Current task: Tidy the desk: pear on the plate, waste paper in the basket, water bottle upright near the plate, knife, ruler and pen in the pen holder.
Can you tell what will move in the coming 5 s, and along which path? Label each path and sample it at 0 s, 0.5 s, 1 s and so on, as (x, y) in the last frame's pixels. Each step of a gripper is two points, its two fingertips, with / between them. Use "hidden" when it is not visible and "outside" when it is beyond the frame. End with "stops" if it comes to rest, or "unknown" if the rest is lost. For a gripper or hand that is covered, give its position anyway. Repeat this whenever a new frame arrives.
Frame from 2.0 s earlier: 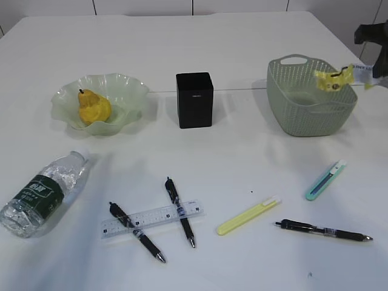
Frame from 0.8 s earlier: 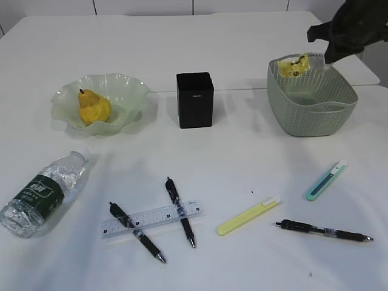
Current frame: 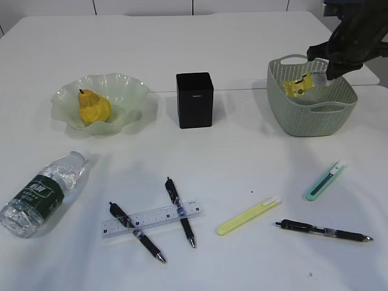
robot's right gripper: (329, 76)/(331, 76) (322, 77)/(340, 76) (333, 57)/(353, 57) outside outside outside outside outside outside outside outside

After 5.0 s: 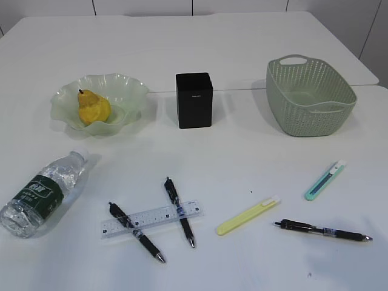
robot's left gripper: outside outside (21, 129)/(53, 132) (33, 150)/(63, 154) (35, 160)/(64, 164) (37, 166)/(65, 174) (38, 176)/(65, 184) (40, 182)/(66, 190) (44, 185)/(63, 191) (45, 185)/(62, 190) (48, 184)/(65, 189)

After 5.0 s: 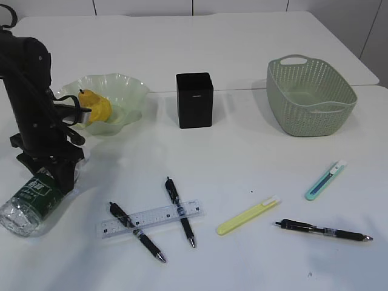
clear water bottle with green label: (43, 192) (39, 160) (28, 128) (18, 129) (12, 133) (12, 113) (17, 94) (29, 110) (36, 119) (44, 125) (47, 124)
robot's left gripper: (47, 185)/(64, 190) (42, 148)/(61, 152) (27, 118)/(48, 121) (11, 133)/(33, 137) (6, 128)/(30, 132) (7, 100)/(30, 103) (5, 83)/(30, 86) (26, 109)/(48, 111) (46, 122)/(66, 125) (40, 118)/(61, 120) (43, 116)/(63, 118)

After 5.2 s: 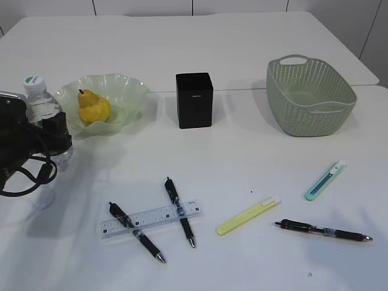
robot's left gripper: (43, 116)/(63, 118) (43, 116)/(63, 119) (41, 118)/(62, 120) (38, 118)/(65, 121) (34, 119)/(61, 121) (37, 119)/(64, 121) (38, 118)/(65, 120) (41, 119)/(67, 121) (38, 116)/(71, 117) (30, 98)/(64, 99) (24, 86)/(59, 87)

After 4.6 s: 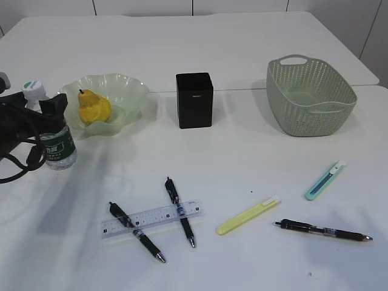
robot's left gripper: (30, 98)/(64, 99) (23, 86)/(58, 87) (9, 67)/(45, 69) outside/(16, 46) outside outside outside outside outside outside outside
robot's right gripper: outside outside outside outside outside outside outside outside outside (359, 117)/outside (347, 85)/(379, 101)

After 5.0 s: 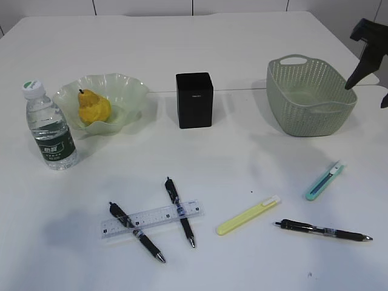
robot's right gripper: (348, 87)/(381, 103) (348, 86)/(378, 104) (348, 110)/(379, 126) (345, 115)/(377, 128) (338, 143)/(369, 155) (332, 146)/(362, 158) (327, 160)/(356, 172) (327, 166)/(356, 177) (325, 166)/(353, 177) (320, 169)/(348, 181) (320, 168)/(347, 180)

